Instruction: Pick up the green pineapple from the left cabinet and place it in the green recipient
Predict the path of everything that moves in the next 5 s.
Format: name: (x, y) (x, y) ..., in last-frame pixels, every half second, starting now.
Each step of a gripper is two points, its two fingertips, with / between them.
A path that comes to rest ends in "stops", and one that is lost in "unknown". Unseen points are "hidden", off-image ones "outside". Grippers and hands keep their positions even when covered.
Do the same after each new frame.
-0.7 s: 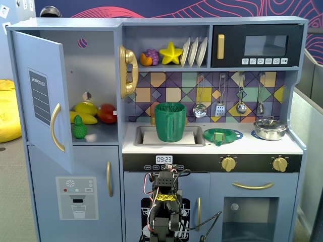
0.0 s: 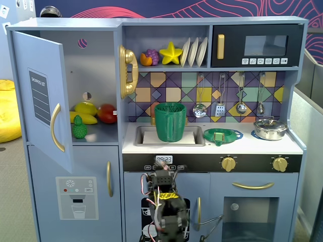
green toy pineapple: (79, 128) (79, 128) (79, 128) (79, 128) (80, 127) (86, 125) (106, 119) (118, 116) hidden hidden hidden
gripper: (164, 211)/(164, 211) (109, 145)/(102, 149) (100, 135)/(90, 140) (93, 130)/(82, 135) (92, 128)/(80, 133) (89, 127)/(80, 130) (85, 122)/(81, 125) (148, 117)/(143, 119) (172, 97)/(168, 98) (180, 92)/(175, 93) (180, 94)/(173, 95)

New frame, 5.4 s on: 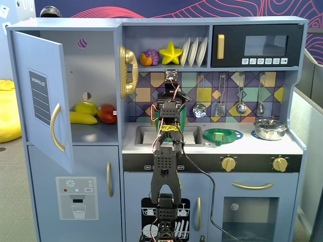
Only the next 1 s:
gripper: (180, 94)/(169, 96) (177, 125)/(167, 126) (177, 198)/(169, 197)

